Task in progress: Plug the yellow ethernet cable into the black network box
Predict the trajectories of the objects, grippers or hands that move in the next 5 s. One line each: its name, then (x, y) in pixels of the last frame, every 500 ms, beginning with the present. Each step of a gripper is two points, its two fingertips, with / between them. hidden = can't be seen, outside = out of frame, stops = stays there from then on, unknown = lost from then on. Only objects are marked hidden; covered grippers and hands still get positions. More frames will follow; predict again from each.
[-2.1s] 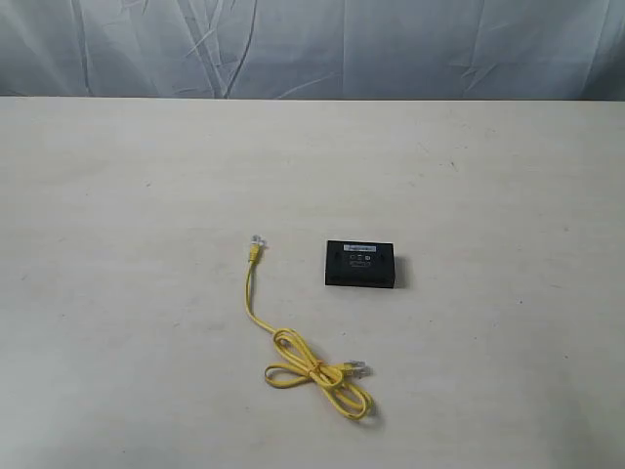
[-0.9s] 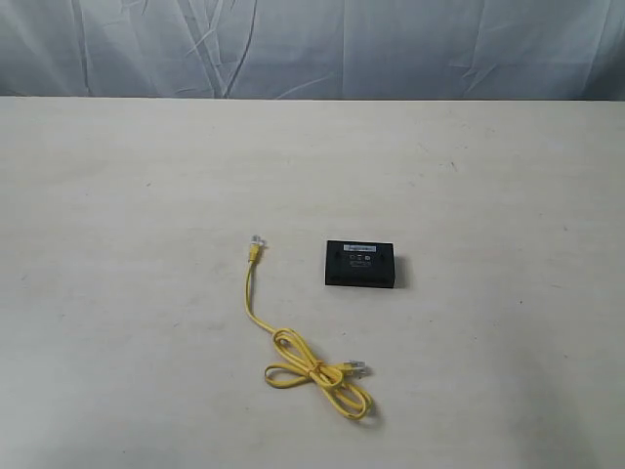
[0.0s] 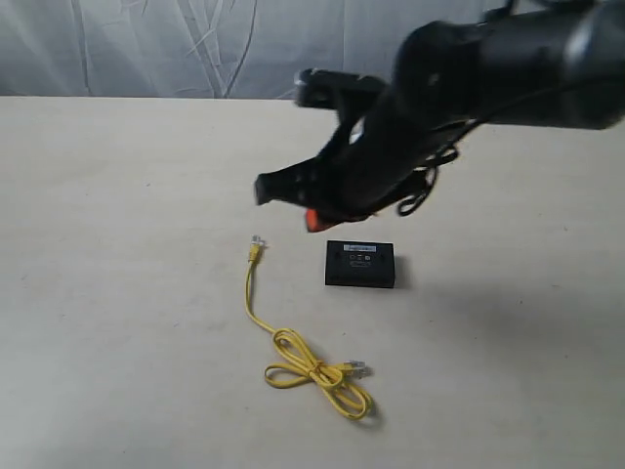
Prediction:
yellow ethernet cable: (306, 358) (306, 358) (306, 358) (380, 357) (454, 356) (517, 353) (534, 339) (510, 318) (477, 295) (485, 318) (488, 350)
black network box: (359, 264) (359, 264) (359, 264) (359, 264) (359, 264) (359, 264) (359, 264) (350, 267) (338, 271) stops
robot's left gripper: outside outside outside outside outside outside outside (164, 220)/(165, 220) (185, 233)/(185, 233) (282, 201)/(282, 202) (324, 236)/(324, 236)
robot's right gripper: (306, 227)/(307, 227) (246, 269)/(246, 269) (233, 280)/(264, 278) (262, 259)/(264, 258) (337, 276)/(339, 275) (402, 305)/(405, 304) (441, 270)/(444, 269) (418, 274)/(420, 273) (374, 267)/(376, 266) (419, 292)/(421, 291) (368, 331)/(370, 330)

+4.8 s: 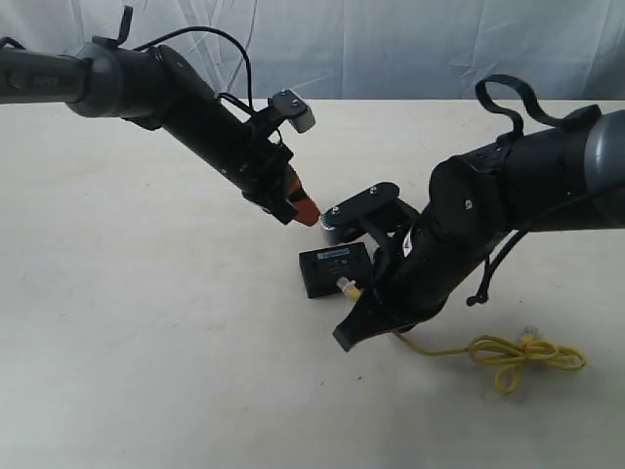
yellow ethernet cable: (490, 346) (485, 357) (488, 356) (489, 353) (490, 351) (490, 346) (489, 340) (487, 335) (480, 330) stops
robot's left gripper: (320, 223)/(321, 223) (325, 253)/(325, 253) (323, 255)/(323, 255) (322, 255)/(322, 256) (318, 258)/(318, 258) stops
robot's right gripper: (377, 326)/(380, 324) (370, 341)/(372, 340) (373, 339)/(375, 337) (377, 331)/(379, 329) (378, 326)/(380, 325) (376, 324)/(378, 323) (376, 324)/(377, 322) (380, 325)/(382, 323) (373, 320)/(374, 317) (376, 324)/(378, 322) (370, 315)/(372, 314)

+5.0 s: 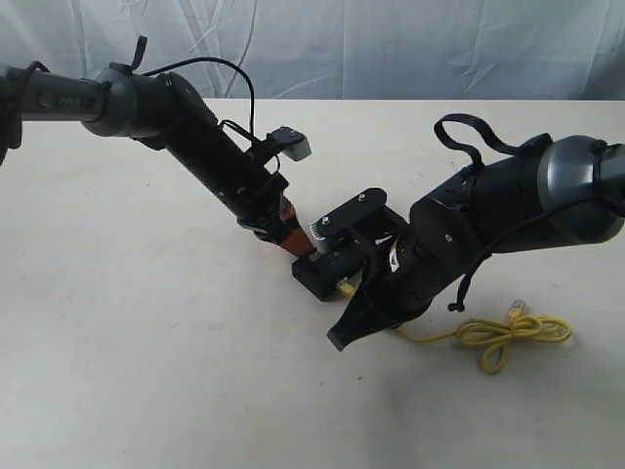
robot's left gripper: (314, 260)/(314, 260) (270, 210)/(270, 210) (26, 81)/(27, 81) outside outside outside outside outside outside outside outside
robot's right gripper: (370, 315)/(372, 314) (356, 297)/(385, 278) (574, 169)/(574, 169) outside outside outside outside stops

